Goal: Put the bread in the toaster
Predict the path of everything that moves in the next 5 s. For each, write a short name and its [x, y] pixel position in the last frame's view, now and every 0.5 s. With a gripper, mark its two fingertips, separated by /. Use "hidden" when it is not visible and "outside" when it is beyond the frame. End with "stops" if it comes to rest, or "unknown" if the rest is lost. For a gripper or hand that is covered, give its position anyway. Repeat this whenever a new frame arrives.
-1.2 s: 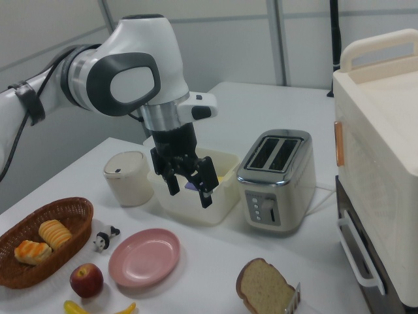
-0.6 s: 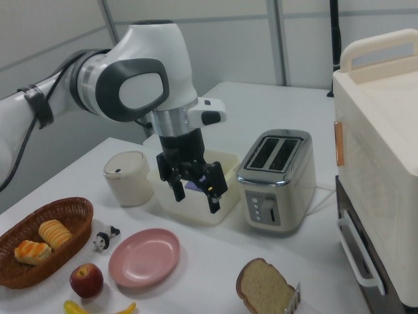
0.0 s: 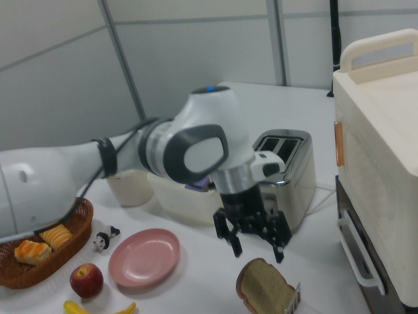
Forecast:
slice of bread: [266, 288] [266, 288] [266, 288] [266, 288] [267, 288] [271, 287] [278, 282] [284, 278] [282, 252] [270, 200] [258, 148]
gripper: [279, 260]/[241, 255] [282, 275]/[243, 272] [267, 268]/[229, 266] [261, 268]/[227, 270] [276, 279]/[241, 283] [266, 280]/[232, 282] [264, 288]/[234, 289] [267, 282]/[262, 282] [276, 241]/[271, 241] [249, 174]/[245, 173] [244, 123]/[240, 123]

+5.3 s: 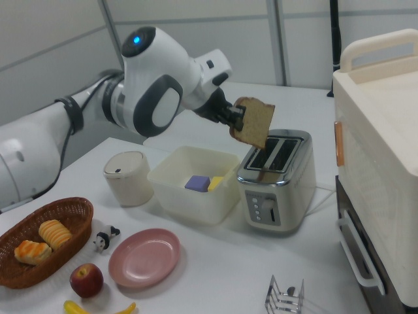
slice of bread: [252, 122] [255, 131] [257, 140] [260, 149] [260, 149] [260, 149] [259, 150] [258, 151] [259, 152] [261, 153] [264, 155]
gripper: [241, 127]/[237, 127] [242, 145]/[238, 145] [251, 153]/[233, 150] [247, 157]/[227, 153] [252, 160]/[236, 157] [260, 167]/[243, 163] [261, 161]/[250, 159] [252, 162]/[248, 162] [248, 162]/[241, 160] [251, 162]/[235, 157] [237, 183]/[209, 174]

